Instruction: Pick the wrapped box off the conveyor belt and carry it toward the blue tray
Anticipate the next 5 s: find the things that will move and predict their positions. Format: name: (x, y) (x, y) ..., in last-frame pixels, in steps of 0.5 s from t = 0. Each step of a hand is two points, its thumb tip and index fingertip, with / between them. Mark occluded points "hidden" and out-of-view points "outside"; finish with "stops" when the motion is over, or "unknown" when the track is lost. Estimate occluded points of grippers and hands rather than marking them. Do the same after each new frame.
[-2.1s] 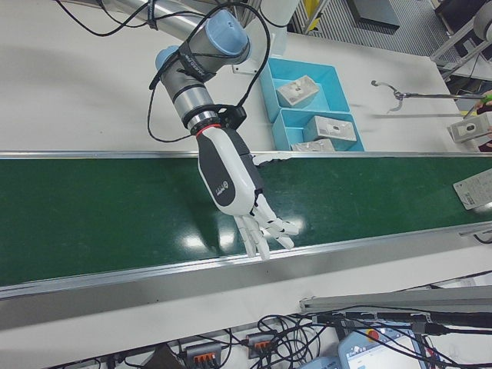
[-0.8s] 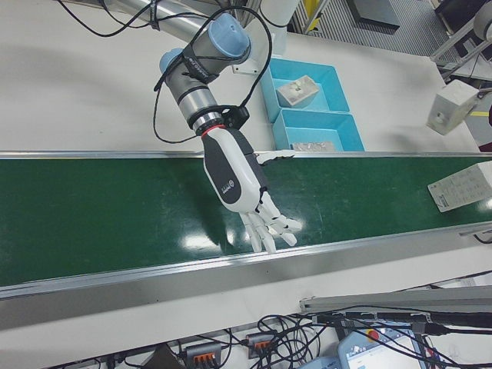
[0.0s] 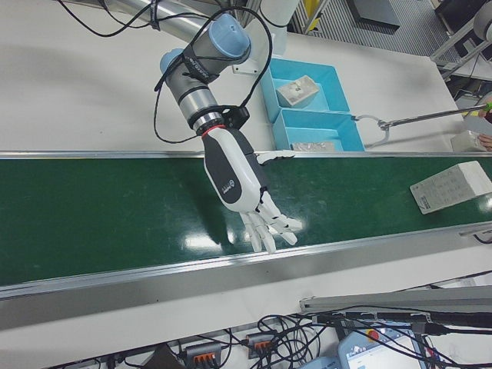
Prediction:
large wrapped white box: (451, 188) (441, 188) (429, 189) (417, 189) (404, 190) (391, 191) (376, 191) (361, 192) (345, 193) (329, 193) (312, 193)
small white carton: (470, 145) (469, 145) (463, 145) (450, 143) (440, 136) (430, 129) (449, 134) (467, 138) (475, 141) (481, 144) (481, 144)
small wrapped white carton: (314, 151) (319, 147) (322, 145) hidden hidden (455, 115) (455, 113) (455, 111) (467, 120) (476, 128) (476, 128)
metal reacher tool with green handle: (427, 120) (419, 124) (425, 115) (450, 87) (435, 89) (419, 91) stops
human hand: (480, 135)/(477, 138) (481, 136)/(478, 139) (483, 135)/(479, 139) (487, 134)/(480, 138) (480, 127)/(470, 121) (473, 120)/(460, 105) (474, 119)/(459, 102) (474, 118)/(459, 100) outside outside outside

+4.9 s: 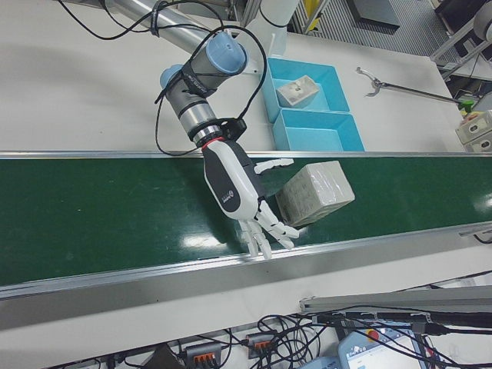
large wrapped white box: (314, 194) (300, 192) (293, 186) (311, 165) (328, 142) (345, 116) (362, 91) (358, 92) (339, 110) (320, 128) (314, 137)
white five-fingered robot hand: (294, 161)/(299, 234) (294, 161)/(299, 232) (297, 157)/(303, 224) (311, 136)/(320, 196) (326, 114)/(337, 168) (340, 91)/(356, 142) (355, 69)/(375, 115) (360, 62)/(385, 105) (360, 64)/(389, 106) (359, 67)/(394, 107) (343, 80)/(374, 125)

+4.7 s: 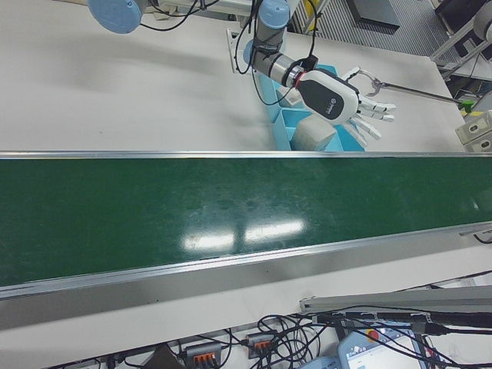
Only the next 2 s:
white five-fingered robot hand: (359, 68)/(396, 108) (332, 88)/(359, 137) (306, 108)/(322, 166) (279, 128)/(284, 195) (275, 158)/(290, 227)

